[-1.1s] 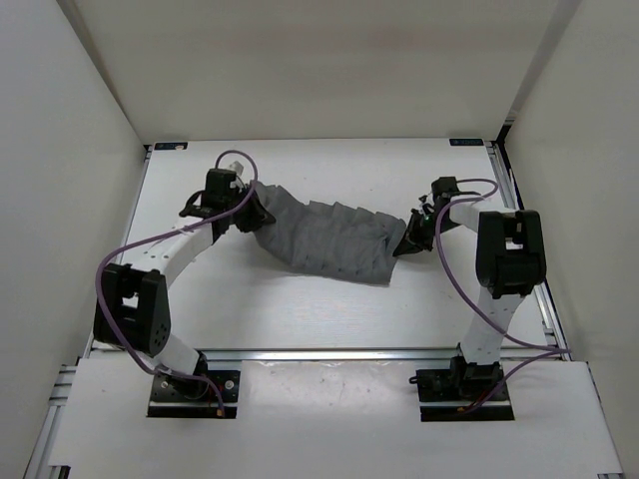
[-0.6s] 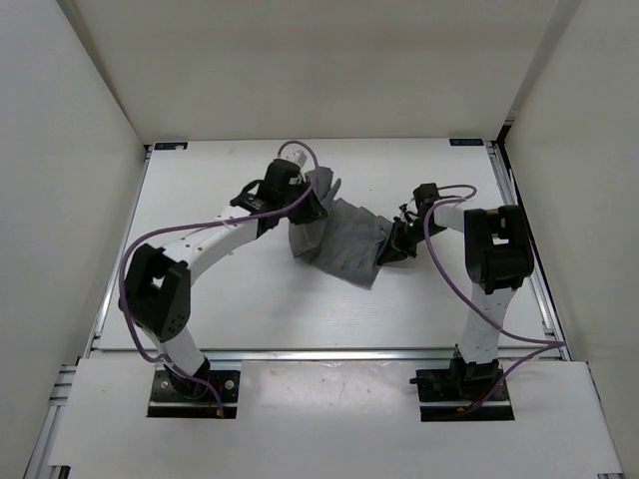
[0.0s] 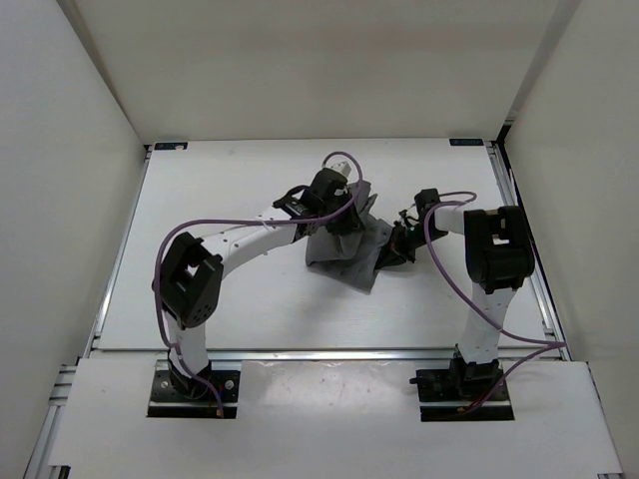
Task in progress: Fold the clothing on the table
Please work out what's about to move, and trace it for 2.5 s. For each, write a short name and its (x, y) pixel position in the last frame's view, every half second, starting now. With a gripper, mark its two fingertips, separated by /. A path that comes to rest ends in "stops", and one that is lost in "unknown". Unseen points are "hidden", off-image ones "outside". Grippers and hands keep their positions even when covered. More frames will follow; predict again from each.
robot's left gripper: (363, 228)/(363, 228) (366, 256)/(376, 254) (382, 214)/(388, 211) (341, 227)/(341, 226) (332, 236)/(333, 236) (270, 219)/(296, 208)
robot's right gripper: (376, 266)/(376, 266) (379, 264)/(379, 264) (401, 264)/(401, 264) (390, 238)/(390, 238) (386, 246)/(386, 246) (420, 239)/(421, 239)

